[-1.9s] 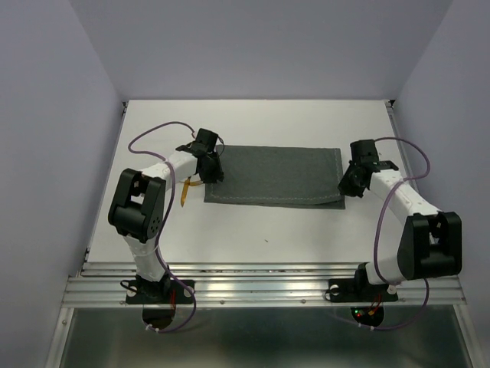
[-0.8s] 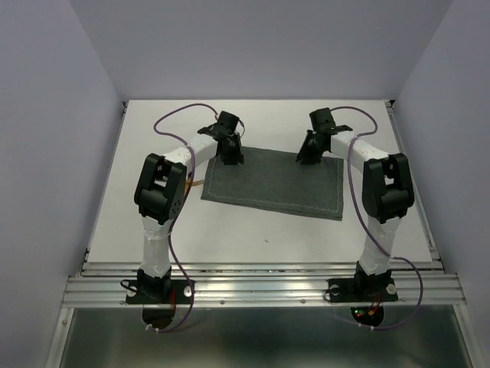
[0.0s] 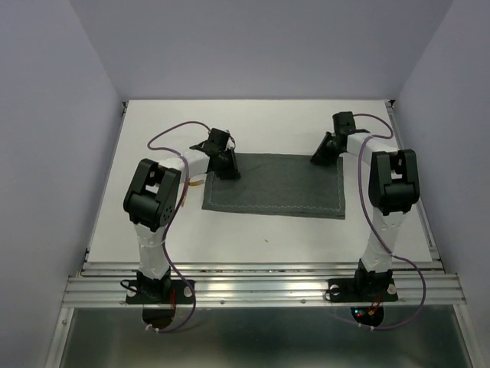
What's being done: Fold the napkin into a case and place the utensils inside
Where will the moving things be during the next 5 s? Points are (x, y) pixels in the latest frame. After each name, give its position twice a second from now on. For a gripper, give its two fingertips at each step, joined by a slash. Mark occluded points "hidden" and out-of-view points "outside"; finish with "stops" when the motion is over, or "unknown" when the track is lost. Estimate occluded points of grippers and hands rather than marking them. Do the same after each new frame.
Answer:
robot's left gripper: (235, 178)/(240, 177) (233, 182)/(238, 181) (219, 167)/(224, 165) (216, 163)/(221, 162) (213, 156)/(218, 155) (214, 157)/(218, 156) (222, 161)/(227, 161) (223, 167)/(228, 166) (209, 164)/(214, 163) (204, 173)/(209, 172) (197, 186)/(203, 185)
robot's right gripper: (313, 160)/(316, 163) (328, 161)/(330, 163) (327, 161)/(330, 163) (328, 161)/(331, 163) (329, 162)/(332, 164) (330, 162)/(336, 165) (342, 179)/(358, 188) (342, 194)/(354, 201) (343, 189)/(354, 194) (348, 188)/(348, 188) (345, 175)/(345, 175)

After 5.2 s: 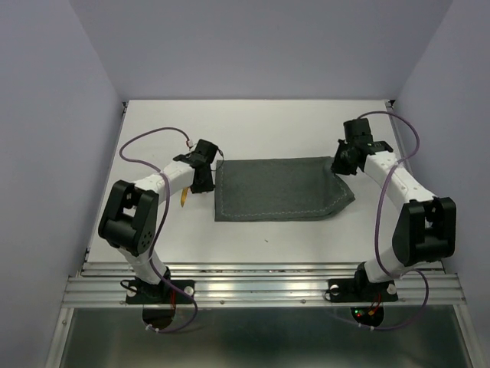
dark grey cloth napkin: (281, 190) (265, 190) stops
robot's left gripper: (202, 191)/(207, 190) (213, 195)/(218, 194) (221, 193)/(226, 193) (228, 193)/(233, 193) (228, 194)/(233, 194) (227, 196)/(232, 195) (222, 197)/(228, 196) (221, 191)/(227, 190) (222, 191)/(227, 191) (221, 193)/(227, 192) (219, 195)/(224, 195)
robot's right gripper: (335, 170)/(335, 170) (294, 163)/(294, 163) (260, 175)/(260, 175) (260, 175)/(260, 175) (252, 166)/(252, 166) (247, 173)/(254, 173) (254, 168)/(261, 169) (257, 175)/(269, 178) (257, 171)/(268, 175) (258, 170)/(258, 170) (233, 153)/(240, 156)

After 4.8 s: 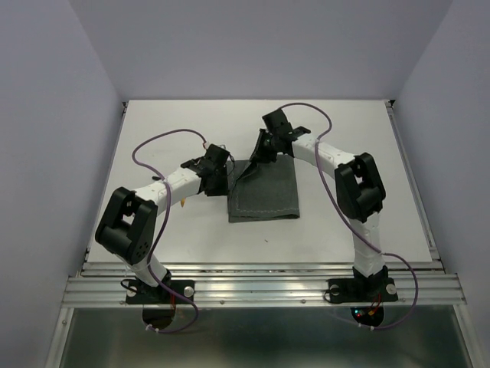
dark grey cloth napkin: (263, 188) (263, 188) (263, 188) (263, 188) (271, 191) (277, 193) stops
robot's left gripper: (221, 194)/(226, 194) (212, 189)/(218, 188) (220, 183)/(223, 183) (223, 185)/(225, 185) (223, 183)/(225, 183) (237, 183)/(237, 183) stops
robot's right gripper: (249, 160)/(251, 161) (227, 152)/(234, 155) (268, 175)/(268, 176) (291, 207)/(291, 207) (317, 203)/(317, 203) (277, 189)/(280, 189) (253, 201)/(259, 201) (246, 206)/(252, 206) (248, 208)/(251, 207) (250, 207)/(250, 207) (254, 207)/(254, 207)

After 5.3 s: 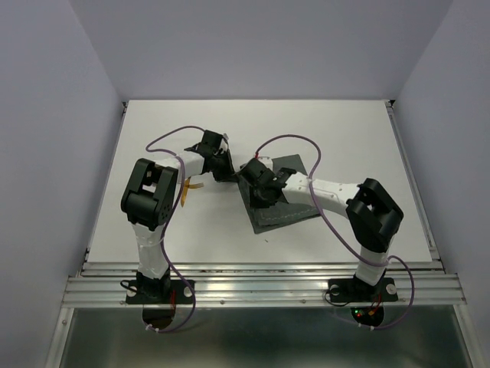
robot's left gripper: (239, 180)/(239, 180) (239, 180)/(239, 180) (239, 180)/(239, 180) (239, 180)/(239, 180) (239, 180)/(239, 180) (236, 175)/(237, 175) (247, 167)/(248, 167) (251, 183)/(251, 183) (247, 182)/(247, 182) stops
robot's right gripper: (254, 205)/(254, 205) (257, 208)/(257, 208) (256, 213)/(256, 213) (257, 214)/(257, 214) (256, 216)/(256, 216) (260, 207)/(267, 207) (296, 205)/(299, 206) (308, 208)/(311, 209) (302, 203)/(305, 204) (263, 213)/(266, 213) (274, 214)/(278, 215)

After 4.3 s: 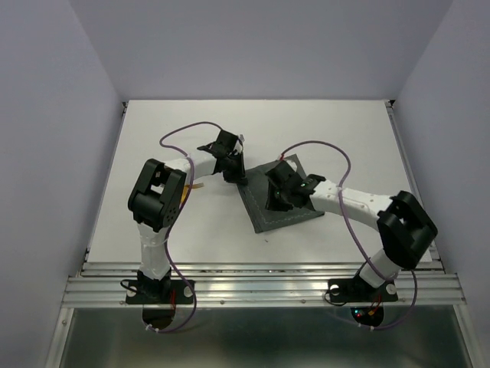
dark grey cloth napkin: (279, 194) (278, 194) (278, 194) (279, 196) (283, 200) stops
robot's left gripper: (246, 182)/(246, 182) (246, 183)/(246, 183) (246, 183)/(246, 183) (246, 183)/(246, 183) (246, 170)/(246, 170) (244, 191)/(244, 191) (242, 191)/(242, 191) (243, 190)/(243, 190) (246, 179)/(246, 179) (243, 182)/(243, 182) (234, 158)/(235, 158)
robot's right gripper: (268, 206)/(271, 206) (270, 218)/(273, 218) (271, 207)/(275, 208) (282, 219)/(285, 220) (285, 217)/(289, 217) (287, 199)/(291, 200) (281, 175)/(284, 176) (282, 170)/(284, 170) (285, 165)/(287, 166) (290, 157)/(292, 158) (285, 221)/(289, 221)

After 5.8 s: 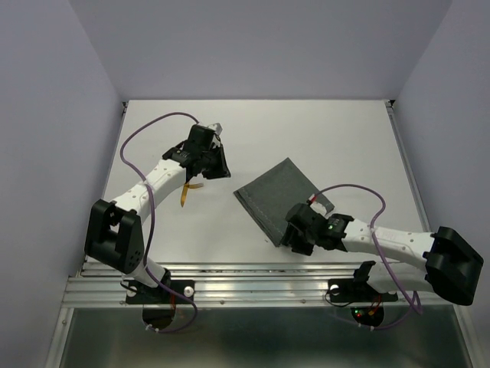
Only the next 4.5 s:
robot's left gripper: (229, 175)/(230, 175) (229, 178)/(231, 177) (229, 178)/(231, 178) (230, 178)/(231, 178) (229, 178)/(230, 178) (228, 180)/(229, 180) (227, 181)/(228, 180) (226, 181)/(228, 181) (226, 183)/(227, 183) (231, 187)/(238, 186)
robot's right gripper: (280, 243)/(291, 248) (282, 242)/(286, 244) (284, 240)/(284, 240) (279, 216)/(279, 216) (293, 189)/(293, 189) (290, 177)/(290, 177) (288, 169)/(288, 169) stops

